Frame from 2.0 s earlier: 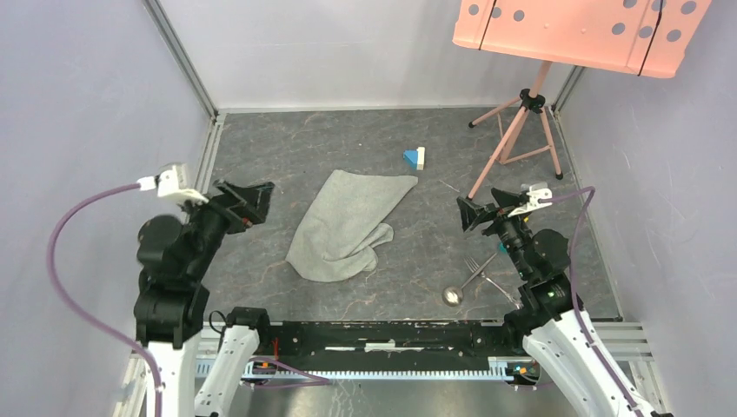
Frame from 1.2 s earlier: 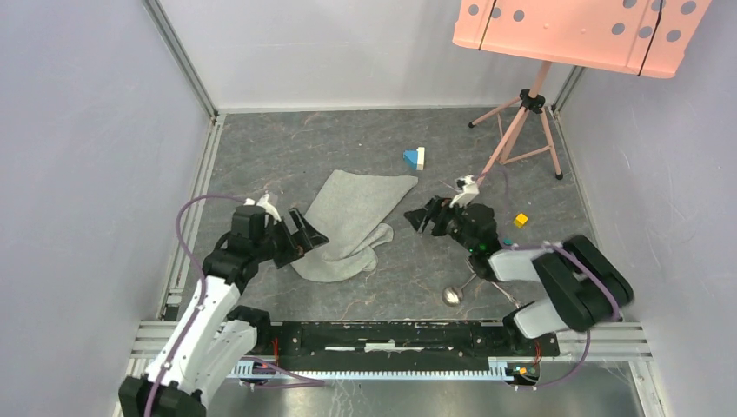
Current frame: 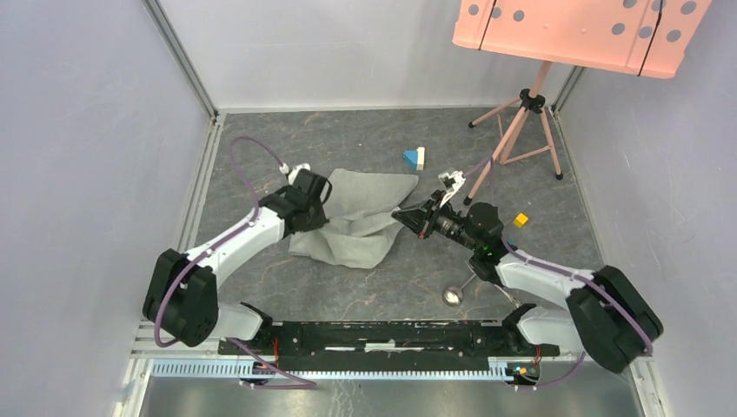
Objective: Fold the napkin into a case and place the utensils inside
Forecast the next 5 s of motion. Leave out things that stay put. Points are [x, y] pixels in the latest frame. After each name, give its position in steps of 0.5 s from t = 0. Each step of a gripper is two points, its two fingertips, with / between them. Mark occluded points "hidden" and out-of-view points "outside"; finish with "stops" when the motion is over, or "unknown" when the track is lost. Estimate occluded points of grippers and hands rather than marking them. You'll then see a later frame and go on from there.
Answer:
grey cloth napkin: [355, 219] [331, 201] [333, 208] [343, 239] [343, 238] [343, 223] [343, 222] [343, 222] [343, 222] [343, 218] [318, 212]
robot's left gripper: [319, 221]/[319, 221] [280, 168]/[280, 168] [289, 170]/[297, 170] [303, 231]/[333, 227] [311, 285]/[332, 268] [328, 208]/[331, 206] [304, 220]/[329, 211] [313, 257]/[328, 253] [323, 251]/[333, 249] [311, 224]/[311, 224] [197, 184]/[197, 184]
robot's right gripper: [393, 213]/[393, 213] [399, 178]/[399, 178] [404, 165]/[404, 165] [433, 203]/[433, 203] [437, 194]/[437, 194] [437, 194]/[437, 194] [437, 194]/[437, 194] [434, 194]/[434, 194] [434, 195]/[434, 195] [429, 192]/[429, 192] [435, 180]/[435, 180]

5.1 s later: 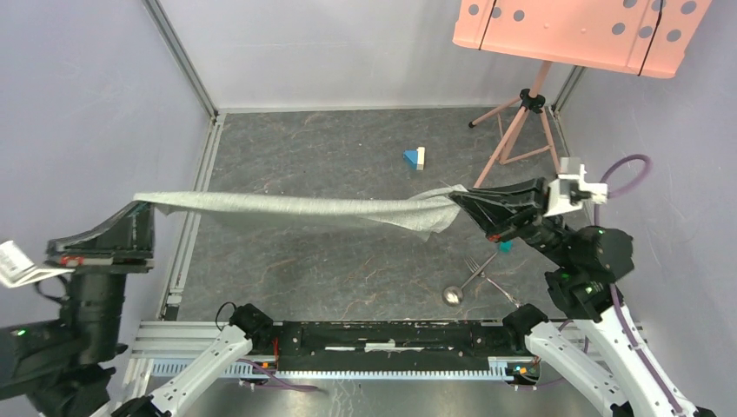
grey cloth napkin: [309, 211] [326, 235] [330, 213] [325, 199] [326, 198] stops
robot's left gripper: [152, 188]/[152, 188] [250, 123]/[250, 123] [250, 129]/[278, 120] [338, 167]/[359, 154] [375, 163]/[390, 149] [379, 147]/[393, 133] [365, 94]/[383, 82] [326, 194]/[349, 181] [300, 202]/[326, 192] [284, 201]/[314, 199] [284, 207]/[315, 209]
robot's right gripper: [451, 186]/[451, 186] [418, 148]/[418, 148] [384, 142]/[404, 137] [389, 175]/[397, 173] [400, 176]/[400, 176] [396, 179]/[396, 179] [394, 179]/[394, 179] [386, 180]/[397, 177] [396, 223]/[423, 218] [409, 230]/[439, 229] [409, 228]/[440, 226]

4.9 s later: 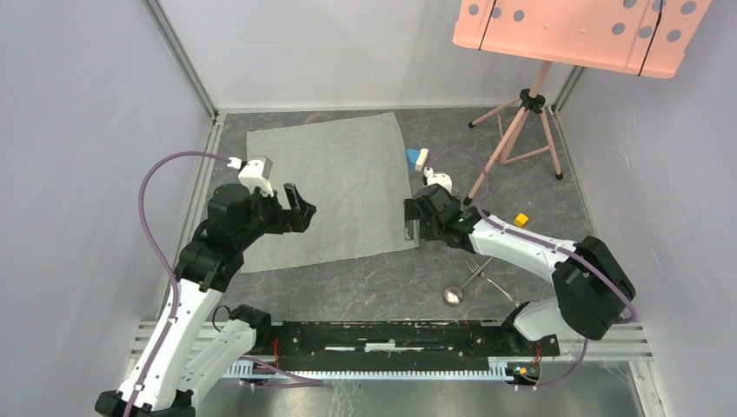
grey cloth napkin: [329, 194] [329, 194] [329, 194] [329, 194] [334, 194] [347, 195] [349, 195] [349, 195] [349, 195] [348, 194] [342, 197]
robot's left gripper: [283, 206]/[314, 206] [286, 210]/[316, 213] [284, 211]/[315, 215] [283, 211]/[314, 215] [279, 212]/[311, 213] [298, 242]/[323, 231] [307, 292]/[319, 275] [306, 285]/[315, 271] [303, 291]/[312, 277] [308, 285]/[312, 279] [300, 246]/[300, 246]
robot's right gripper: [410, 229]/[441, 227] [407, 234]/[432, 235] [403, 241]/[425, 243] [408, 241]/[420, 244] [422, 235]/[422, 235] [450, 204]/[450, 204] [447, 203]/[447, 203] [449, 204]/[449, 204] [448, 204]/[448, 204] [447, 204]/[447, 204] [426, 196]/[426, 196]

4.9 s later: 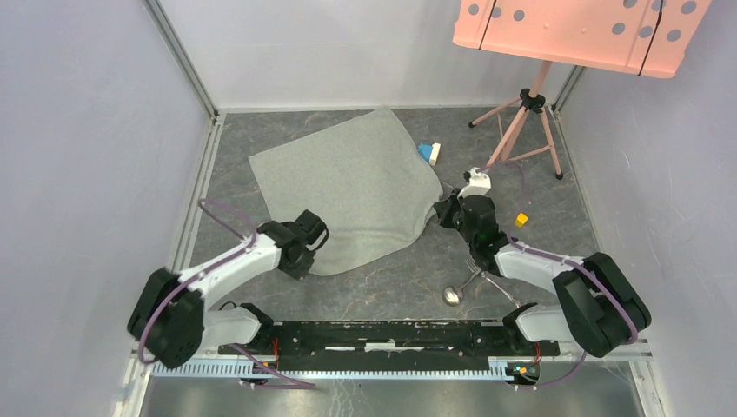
grey cloth napkin: [348, 192] [325, 210] [322, 248] [334, 219] [342, 201] [342, 204] [342, 210] [342, 216] stops
robot's left gripper: [304, 269]/[304, 269] [239, 181]/[239, 181] [217, 129]/[217, 129] [269, 140]/[269, 140] [278, 139]/[278, 139] [265, 165]/[265, 165] [268, 206]/[268, 206] [256, 223]/[256, 223] stops
robot's right gripper: [436, 204]/[436, 204] [419, 186]/[419, 186] [427, 156]/[427, 156] [431, 156]/[431, 156] [407, 147]/[407, 147] [399, 191]/[399, 191] [405, 232]/[405, 232] [407, 245]/[407, 245] [403, 254]/[403, 254] stops

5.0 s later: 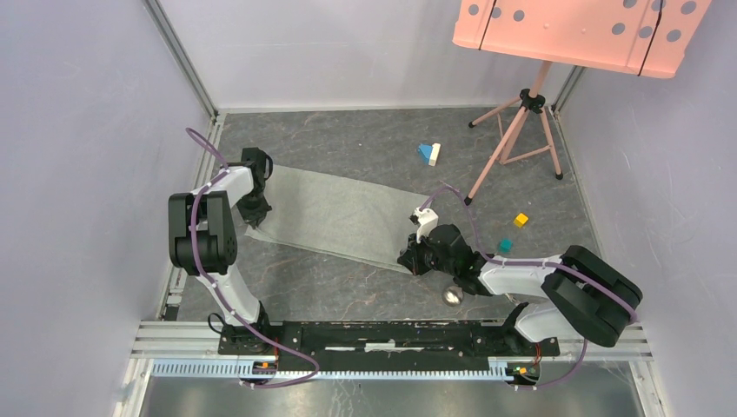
robot's left gripper: [253, 226]/[253, 226] [253, 228]/[253, 228] [229, 228]/[254, 214] [253, 228]/[276, 212] [247, 239]/[270, 221] [266, 187]/[283, 166] [277, 178]/[292, 158] [279, 163]/[292, 142] [284, 166]/[295, 145] [279, 158]/[291, 138] [280, 172]/[292, 151]
robot's right gripper: [400, 258]/[400, 258] [400, 260]/[400, 260] [398, 266]/[406, 263] [392, 251]/[412, 241] [396, 265]/[412, 258] [391, 197]/[412, 194] [409, 196]/[427, 197] [405, 195]/[421, 195] stops

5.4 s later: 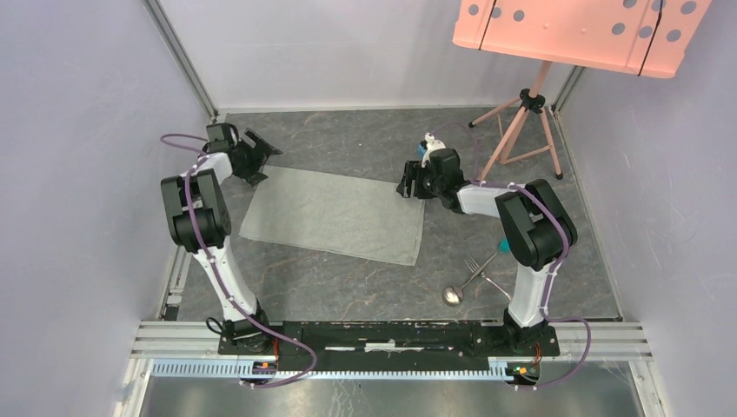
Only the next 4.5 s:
grey cloth napkin: [335, 214] [335, 214] [335, 214] [335, 214] [356, 229] [360, 232] [360, 233] [360, 233] [360, 233] [367, 229]
robot's left gripper: [268, 174]/[282, 152] [284, 136]/[307, 120] [279, 134]/[304, 121] [263, 131]/[287, 117] stops
robot's right gripper: [399, 188]/[418, 188] [378, 215]/[396, 207] [319, 217]/[326, 214] [291, 227]/[295, 225] [319, 261]/[325, 255] [383, 207]/[403, 194] [437, 215]/[456, 209] [438, 212]/[452, 207] [438, 211]/[439, 210] [445, 200]/[445, 200]

